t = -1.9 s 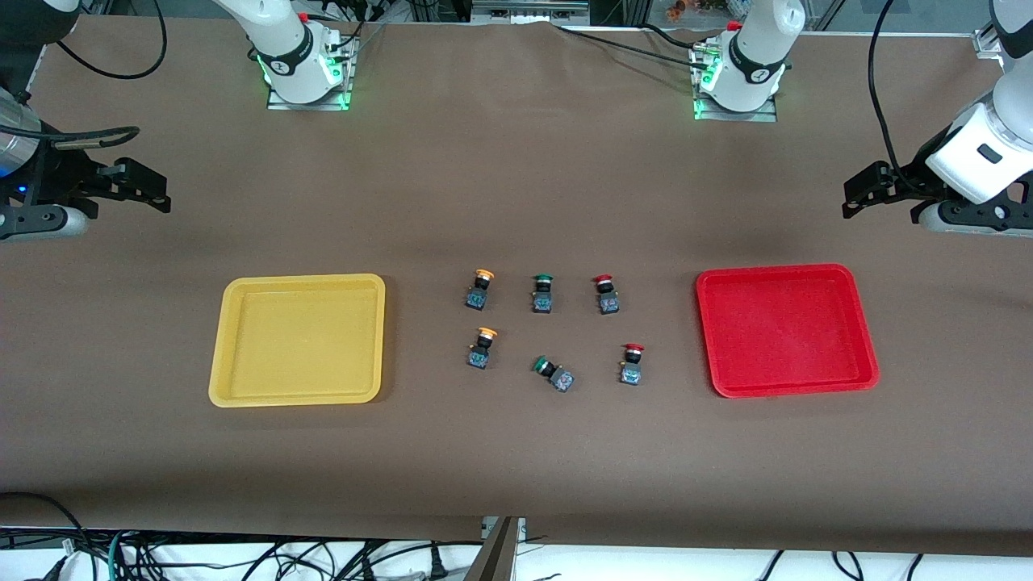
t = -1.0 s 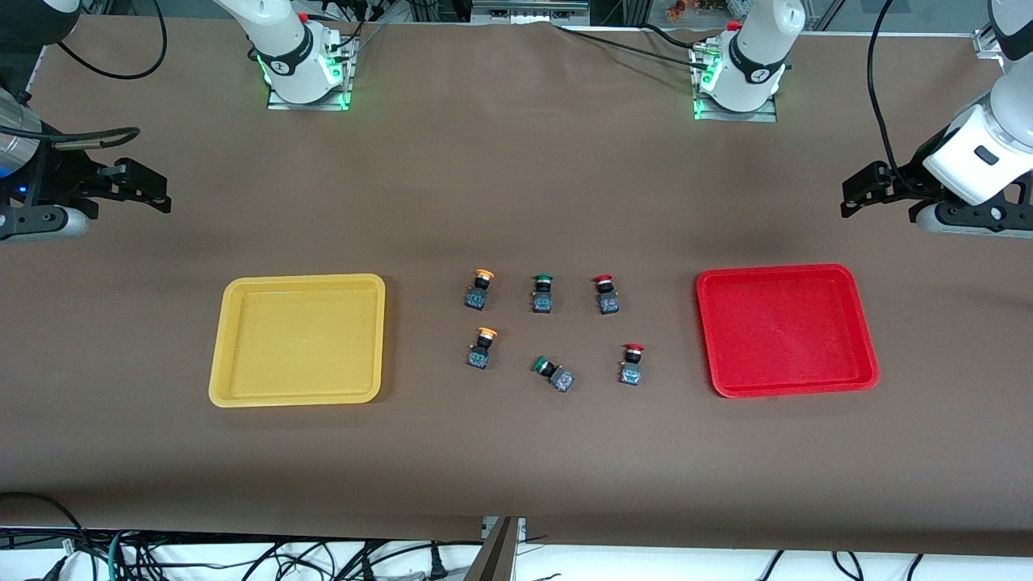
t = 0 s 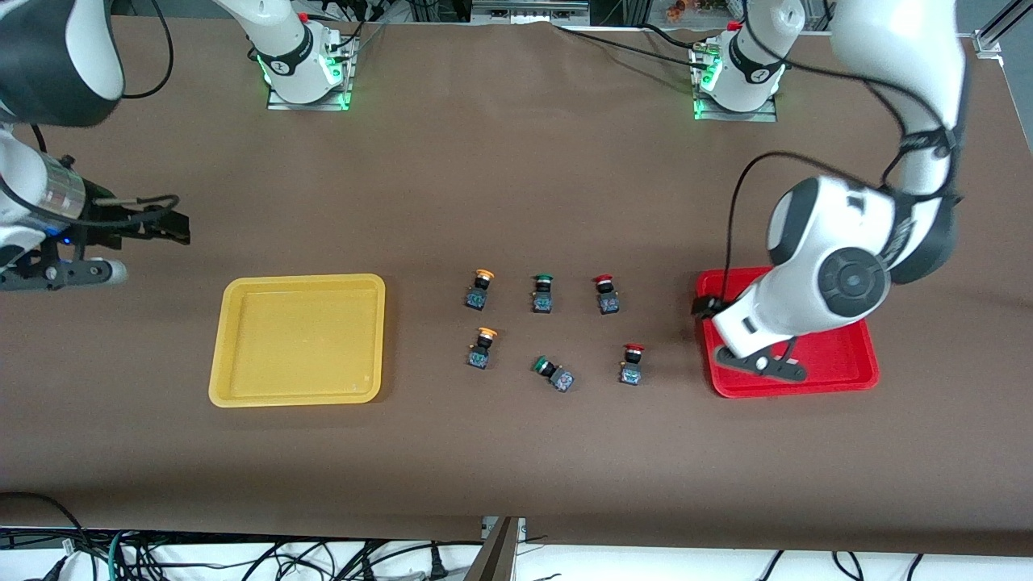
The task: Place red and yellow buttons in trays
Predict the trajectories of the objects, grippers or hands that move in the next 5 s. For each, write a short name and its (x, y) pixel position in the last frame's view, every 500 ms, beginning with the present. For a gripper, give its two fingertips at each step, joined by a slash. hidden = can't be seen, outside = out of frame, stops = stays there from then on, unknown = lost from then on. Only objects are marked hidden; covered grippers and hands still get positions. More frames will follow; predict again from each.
yellow push button: (479, 289) (479, 289) (479, 289) (479, 289) hidden hidden (400, 307) (295, 331) (262, 343) stops
red push button: (631, 365) (631, 365) hidden hidden hidden hidden hidden hidden (759, 323) stops
robot's left gripper: (703, 315)/(753, 327) (631, 363)/(675, 378) (613, 365)/(653, 380) (623, 373)/(641, 380) (651, 356)/(670, 363) (742, 333)/(763, 340) (748, 327)/(765, 334) (725, 321)/(766, 338) (626, 299)/(671, 307) (584, 300)/(624, 299) (593, 301)/(618, 301)
robot's right gripper: (122, 243)/(185, 238) (238, 299)/(293, 301) (371, 301)/(417, 311) (441, 300)/(482, 314) (460, 303)/(498, 314) (472, 308)/(489, 313) (404, 328)/(423, 332) (278, 357)/(297, 360) (248, 363)/(266, 366) (239, 368)/(274, 374) (288, 363)/(330, 373)

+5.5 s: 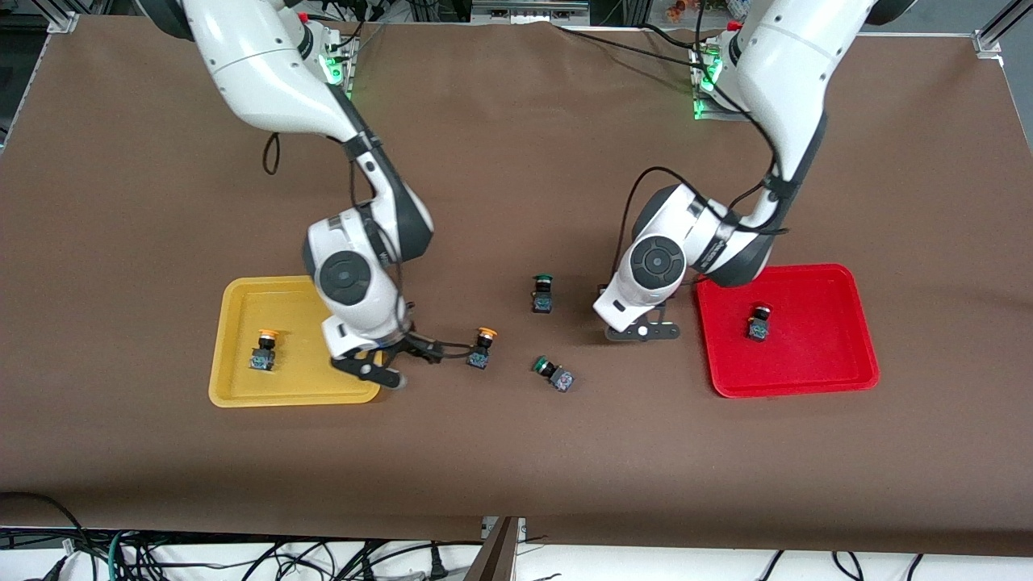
yellow push button: (481, 347) (481, 347) (481, 347) hidden hidden (326, 344) stops
robot's left gripper: (620, 298)/(639, 297) (749, 309)/(771, 315) (812, 336)/(830, 347) (797, 335)/(823, 354) (802, 325)/(845, 352) (818, 256)/(873, 279) (863, 256)/(931, 266) (861, 231)/(927, 233) stops
robot's right gripper: (387, 346)/(428, 360) (447, 341)/(486, 357) (458, 347)/(492, 360) (448, 355)/(467, 361) (326, 364)/(348, 366) (315, 350)/(335, 352) (273, 345)/(321, 348) (195, 296)/(252, 298) (127, 211)/(191, 213) (107, 181)/(171, 182) (104, 183)/(170, 184)

